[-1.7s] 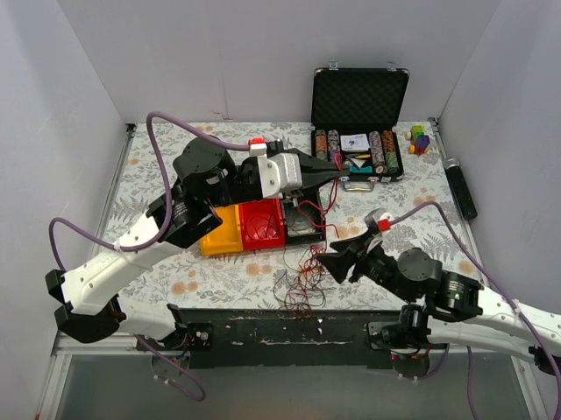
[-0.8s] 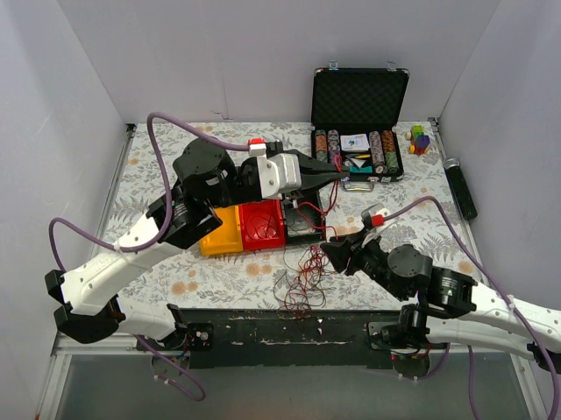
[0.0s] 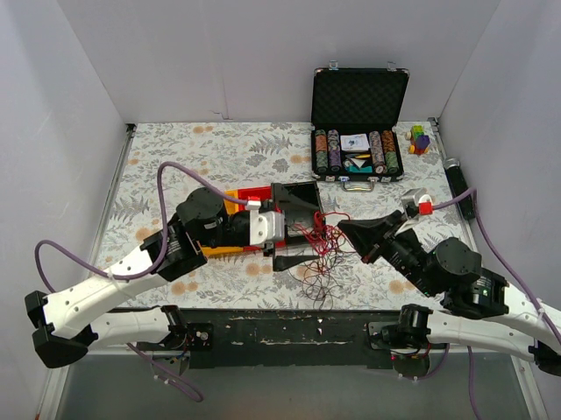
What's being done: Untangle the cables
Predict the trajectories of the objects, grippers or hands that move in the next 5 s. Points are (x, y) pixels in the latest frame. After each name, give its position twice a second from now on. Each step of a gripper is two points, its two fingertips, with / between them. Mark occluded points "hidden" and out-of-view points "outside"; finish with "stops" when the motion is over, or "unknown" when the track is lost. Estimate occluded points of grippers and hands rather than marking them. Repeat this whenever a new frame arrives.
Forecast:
thick red cable: (323, 241) (329, 246) (335, 249) (335, 247) (324, 248) (321, 257) (328, 265) (322, 267) (331, 278) (337, 277) (348, 265)
dark brown cable: (318, 267) (323, 267) (329, 268) (334, 268) (335, 269) (335, 270) (327, 272) (322, 272) (329, 275) (334, 276) (337, 272)
tangle of thin red and black wires: (320, 272) (326, 275) (333, 276) (339, 276) (341, 277) (339, 279) (329, 282) (324, 282) (331, 290) (334, 291) (339, 284)
robot's left gripper: (319, 210)/(321, 256) (311, 222)/(311, 246) (298, 216)/(300, 254) (301, 198)/(303, 239) (298, 157)/(302, 210) (299, 178)/(296, 231) (316, 223)/(301, 270) (327, 246)/(319, 270) (334, 264)/(328, 278) (335, 271)/(334, 274) (326, 267)/(321, 283)
robot's right gripper: (339, 221)/(339, 221) (346, 223)/(346, 223) (359, 226)/(359, 226) (362, 230)/(362, 230) (370, 231)/(370, 231) (364, 235)/(364, 235) (346, 243)/(346, 243) (333, 244)/(333, 244) (334, 243)/(334, 243) (344, 238)/(344, 238) (362, 232)/(362, 232)

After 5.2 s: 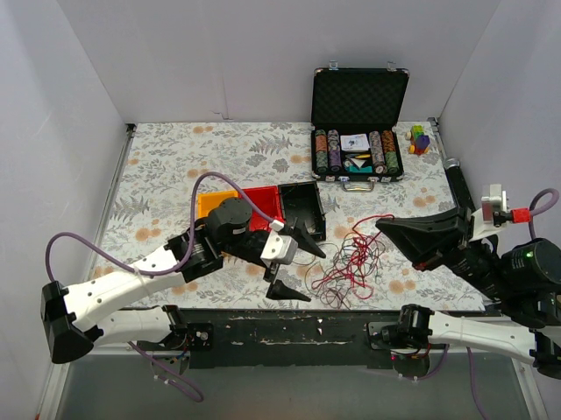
thick red cable: (353, 260) (358, 260) (362, 260) (369, 262) (366, 267) (370, 269) (374, 264) (454, 229) (448, 222) (321, 190) (283, 175)
dark brown cable: (339, 270) (340, 269) (340, 268) (341, 270) (340, 273) (335, 275) (326, 277) (310, 282) (308, 283) stops
tangle of thin red and black wires: (341, 280) (341, 282) (340, 284) (346, 288) (342, 298) (344, 301) (329, 311) (318, 319) (316, 315) stops
robot's left gripper: (325, 258)/(311, 300) (319, 241)/(315, 282) (330, 232)/(327, 271) (349, 250)/(342, 283) (353, 259)/(352, 268) (352, 274)/(352, 276) (324, 299)/(323, 301) (291, 312)/(290, 313) (300, 295)/(296, 300) (305, 257)/(294, 298) (255, 178)/(280, 223)
robot's right gripper: (378, 220)/(378, 220) (392, 220)/(392, 220) (386, 223)/(386, 223) (385, 225)/(385, 225) (376, 228)/(376, 228) (377, 226)/(377, 226) (414, 208)/(414, 208) (510, 170)/(510, 170) (471, 146)/(471, 146) (339, 148)/(339, 148) (287, 134)/(287, 134)

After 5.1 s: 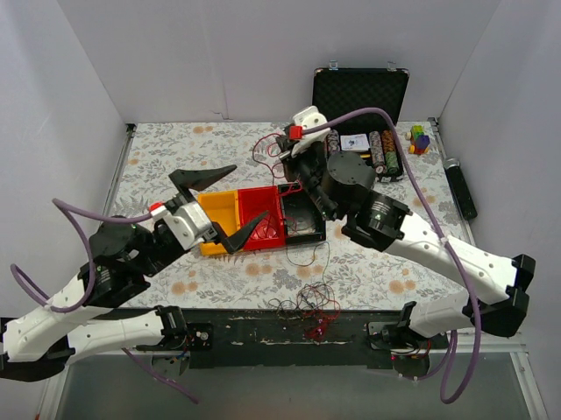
thick red cable: (273, 171) (241, 175) (252, 163) (256, 162) (256, 169) (252, 177) (249, 180) (254, 192) (259, 204) (260, 214) (260, 218)
robot's left gripper: (240, 167)/(271, 211) (231, 162)/(264, 206) (229, 165)/(261, 209) (240, 175)/(270, 218) (247, 177)/(275, 220) (244, 174)/(273, 216) (244, 174)/(273, 215) (241, 171)/(271, 212) (241, 171)/(270, 213) (243, 172)/(273, 214) (247, 172)/(276, 213)
robot's right gripper: (279, 136)/(279, 136) (260, 138)/(260, 138) (261, 128)/(261, 128) (264, 125)/(264, 125) (269, 123)/(269, 123) (255, 147)/(255, 147) (254, 150)/(254, 150) (258, 168)/(258, 168) (259, 180)/(259, 180) (259, 202)/(259, 202) (252, 195)/(263, 191)

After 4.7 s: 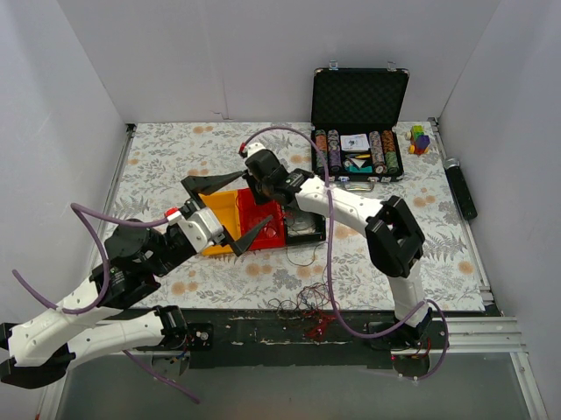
dark brown cable: (306, 285) (306, 285) (306, 285) (306, 285) (306, 285) (305, 286) (308, 276) (308, 259) (305, 230) (301, 201) (294, 180)
tangle of thin red and black wires: (316, 312) (316, 312) (316, 312) (316, 312) (316, 312) (316, 312) (317, 312) (317, 310) (315, 305) (313, 301) (304, 295)
robot's left gripper: (245, 172)/(274, 214) (250, 172)/(278, 213) (289, 248)/(289, 286) (326, 240)/(321, 275) (336, 247)/(321, 268) (331, 254)/(330, 255) (333, 229)/(332, 230) (322, 198)/(322, 200) (325, 154)/(326, 157) (295, 99)/(297, 101) (253, 18)/(257, 19)
robot's right gripper: (254, 195)/(257, 194) (256, 196)/(267, 191) (305, 184)/(322, 181) (347, 227)/(364, 228) (363, 225)/(380, 227) (364, 225)/(379, 228) (354, 214)/(375, 212) (339, 206)/(359, 200) (332, 207)/(348, 195) (325, 222)/(339, 208) (301, 245)/(314, 233)

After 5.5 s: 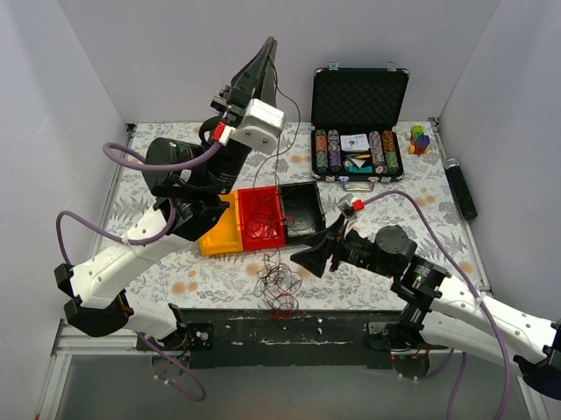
dark brown cable: (280, 175) (292, 171) (278, 149) (259, 157) (240, 166) (221, 175) (207, 168) (212, 169) (218, 168) (204, 140) (214, 173)
tangle of thin red and black wires: (279, 287) (288, 287) (291, 291) (297, 286) (303, 280) (308, 275) stops
robot's left gripper: (274, 37)/(277, 39) (280, 42)/(284, 44) (251, 13)/(257, 16) outside outside (179, 36)/(182, 37) (172, 58)/(174, 59) (179, 66)/(181, 67) (182, 71)/(185, 72) (159, 24)/(161, 24) (199, 72)/(201, 72)
robot's right gripper: (290, 256)/(302, 241) (267, 241)/(281, 227) (278, 268)/(292, 258) (305, 288)/(319, 282) (310, 287)/(323, 283) (315, 287)/(324, 283) (317, 281)/(325, 277) stops

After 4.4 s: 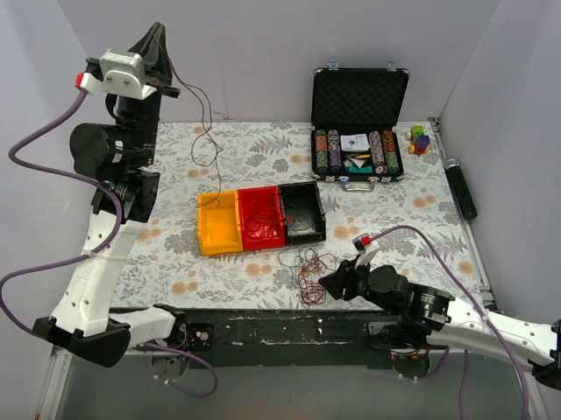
dark brown cable: (202, 134) (213, 175) (217, 159) (225, 188) (217, 192) (226, 212) (225, 221) (225, 225) (224, 228) (222, 231) (221, 233)
robot's left gripper: (160, 23)/(162, 24) (195, 68)/(198, 69) (197, 69)/(199, 69) (208, 107)/(210, 107) (193, 110)/(195, 111) (207, 151)/(208, 152) (209, 184)/(210, 184) (200, 196)/(201, 197) (218, 193)/(219, 194) (218, 204)/(224, 209) (214, 189)/(230, 210)

